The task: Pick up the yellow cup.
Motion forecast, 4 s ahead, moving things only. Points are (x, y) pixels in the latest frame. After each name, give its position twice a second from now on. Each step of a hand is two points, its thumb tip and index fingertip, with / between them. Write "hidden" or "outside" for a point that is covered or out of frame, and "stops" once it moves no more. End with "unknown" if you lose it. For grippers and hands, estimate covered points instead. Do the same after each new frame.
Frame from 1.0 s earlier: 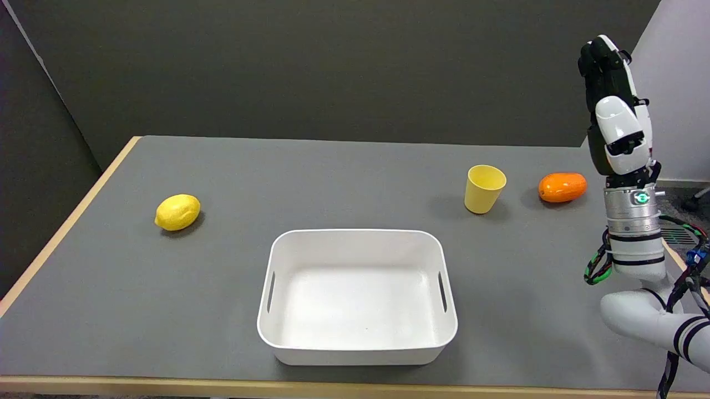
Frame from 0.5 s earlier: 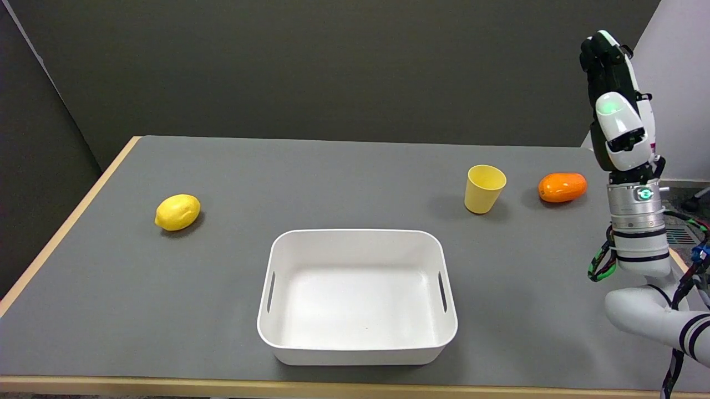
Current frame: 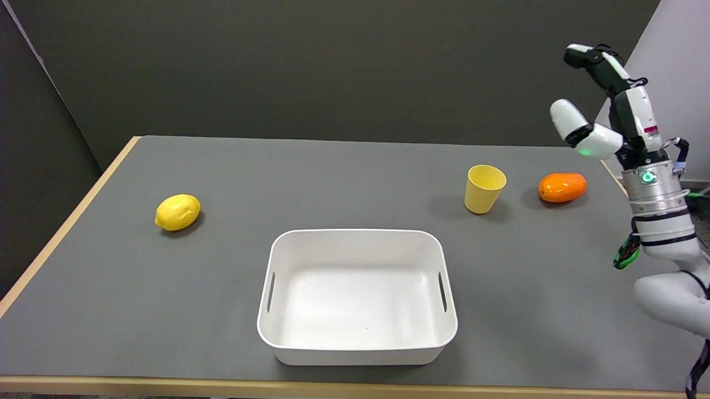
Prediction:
white five-fingered robot hand: (557, 104)/(567, 54) (524, 149)/(525, 100) (508, 181)/(502, 134) (498, 199)/(491, 157) (495, 208)/(491, 174) (497, 206)/(495, 176) (495, 200)/(494, 177) (488, 194)/(490, 180) (485, 183)/(489, 173)

